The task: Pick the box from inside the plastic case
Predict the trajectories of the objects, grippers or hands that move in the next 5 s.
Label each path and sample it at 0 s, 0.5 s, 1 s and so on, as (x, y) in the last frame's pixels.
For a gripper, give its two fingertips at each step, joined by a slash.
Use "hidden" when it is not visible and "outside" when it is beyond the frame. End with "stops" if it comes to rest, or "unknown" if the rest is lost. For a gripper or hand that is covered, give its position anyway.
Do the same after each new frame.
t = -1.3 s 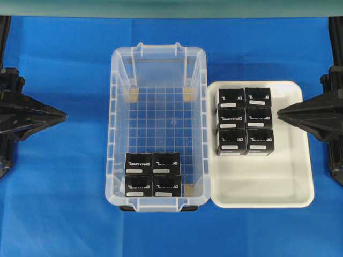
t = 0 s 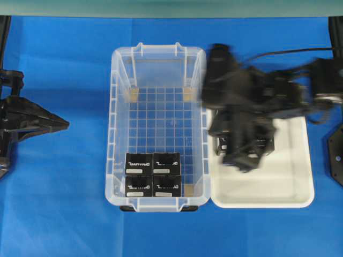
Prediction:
black Dynamixel box: (167, 164) (167, 164) (167, 164) (167, 164) (167, 163) (167, 163) (168, 158) (168, 153) (165, 141) (159, 109) (192, 99)
black Dynamixel box: (139, 164) (139, 164) (139, 164) (139, 164) (139, 164) (139, 164) (139, 164) (139, 163) (140, 162) (145, 159) (145, 159)
robot's left gripper: (62, 118)/(62, 118) (63, 119)/(63, 119) (62, 120)/(62, 120) (62, 120)/(62, 121) (62, 120)/(62, 120) (63, 121)/(63, 121) (63, 120)/(63, 120) (63, 119)/(63, 119) (61, 119)/(61, 119) (57, 117)/(57, 117) (54, 116)/(54, 116)
robot's right gripper: (212, 135)/(212, 135) (174, 132)/(174, 128) (166, 159)/(163, 124) (168, 169)/(166, 136) (165, 178)/(162, 146) (162, 178)/(160, 147) (160, 165)/(160, 134) (164, 170)/(163, 139) (162, 162)/(161, 141) (150, 119)/(150, 98) (191, 108)/(189, 83)

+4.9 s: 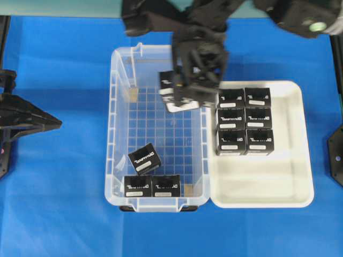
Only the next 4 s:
black Dynamixel box: (178, 90) (250, 135) (245, 163) (236, 169) (234, 169) (235, 172) stops
robot's left gripper: (54, 116)/(54, 116) (54, 116)/(54, 116) (54, 116)/(54, 116) (54, 116)/(54, 116) (54, 117)/(54, 117) (52, 116)/(52, 116) (52, 116)/(52, 116) (52, 117)/(52, 117) (47, 116)/(47, 116)
robot's right gripper: (176, 105)/(174, 81) (247, 151)/(245, 126) (244, 180)/(242, 157) (228, 180)/(227, 159) (229, 181)/(228, 159) (225, 184)/(225, 153) (223, 173)/(221, 139) (237, 165)/(233, 127) (271, 141)/(264, 95)

